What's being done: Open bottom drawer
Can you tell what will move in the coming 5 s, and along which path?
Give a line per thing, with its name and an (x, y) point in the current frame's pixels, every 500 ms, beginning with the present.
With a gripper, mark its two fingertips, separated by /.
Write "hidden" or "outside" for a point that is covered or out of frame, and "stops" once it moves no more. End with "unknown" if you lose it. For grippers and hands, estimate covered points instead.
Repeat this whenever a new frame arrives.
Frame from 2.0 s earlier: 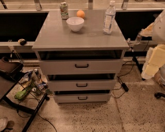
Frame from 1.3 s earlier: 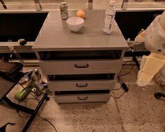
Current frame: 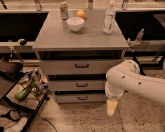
white gripper with yellow fingers: (110, 115)/(109, 89) (107, 118)/(106, 92) (103, 118)/(102, 94) (97, 117)/(97, 95) (90, 114)/(91, 96) (90, 114)/(91, 97) (90, 114)/(91, 97) (90, 115)/(91, 98) (92, 113)/(92, 97) (94, 112)/(93, 96) (94, 111)/(94, 95)

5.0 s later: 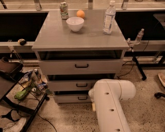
grey drawer with black handle: (82, 97) (82, 97) (82, 99) (82, 101) (82, 101) (82, 101) (82, 101) (82, 101) (82, 102) (83, 104) (83, 108)
white gripper with yellow fingers: (94, 111)/(94, 95) (95, 107)/(95, 97) (97, 104)/(97, 101) (97, 107)/(97, 104) (97, 108)/(97, 105) (97, 108)/(97, 105) (98, 111)/(97, 103) (99, 115)/(98, 103) (102, 122)/(101, 106) (102, 119)/(101, 112) (103, 121)/(103, 118)

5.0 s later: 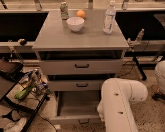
white gripper with yellow fingers: (103, 121)/(103, 118) (103, 122)/(103, 119) (103, 121)/(103, 118) (103, 126)/(103, 115) (104, 129)/(103, 112) (105, 131)/(104, 117) (106, 128)/(105, 123) (106, 126)/(105, 123) (106, 126)/(105, 123) (106, 126)/(105, 123) (106, 129)/(105, 121)

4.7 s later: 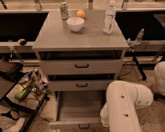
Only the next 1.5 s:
white gripper with yellow fingers: (106, 126)/(105, 123) (106, 130)/(105, 120) (106, 131)/(105, 118) (110, 131)/(110, 117)

